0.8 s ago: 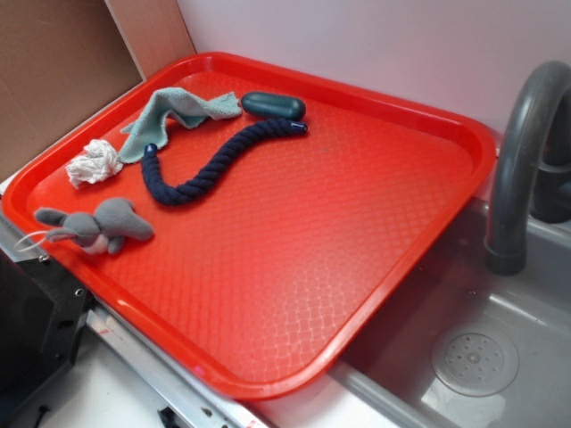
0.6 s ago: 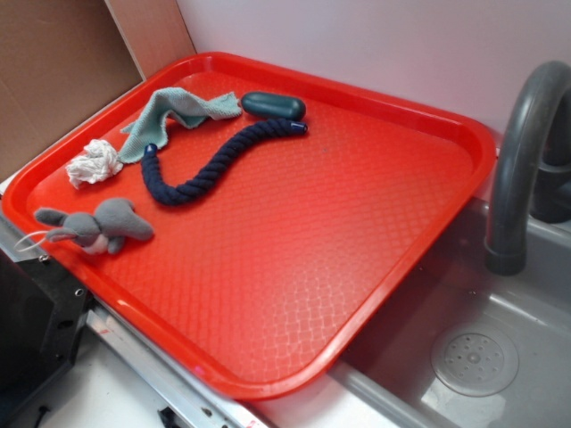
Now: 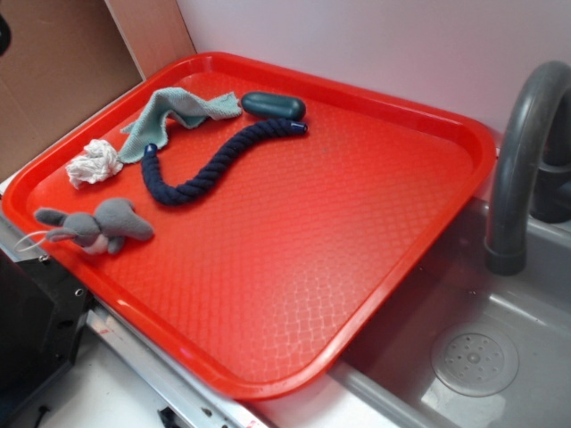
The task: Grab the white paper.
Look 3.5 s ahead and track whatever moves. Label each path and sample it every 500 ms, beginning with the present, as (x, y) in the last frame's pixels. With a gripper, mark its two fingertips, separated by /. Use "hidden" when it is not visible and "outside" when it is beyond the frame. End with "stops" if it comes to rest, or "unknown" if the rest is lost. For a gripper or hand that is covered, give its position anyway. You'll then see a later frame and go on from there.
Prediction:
crumpled white paper: (94, 164) (94, 164) (94, 164) (94, 164) (101, 159) (103, 152) (72, 119) (41, 88)
light teal cloth: (171, 115) (171, 115) (171, 115) (171, 115) (174, 110) stops
black robot gripper: (0, 53)/(0, 4) (26, 88)/(29, 36) (50, 131)/(58, 80) (72, 177)/(85, 134) (90, 191)/(103, 147) (100, 187)/(109, 147) (90, 148)/(80, 114) (79, 112)/(52, 82)

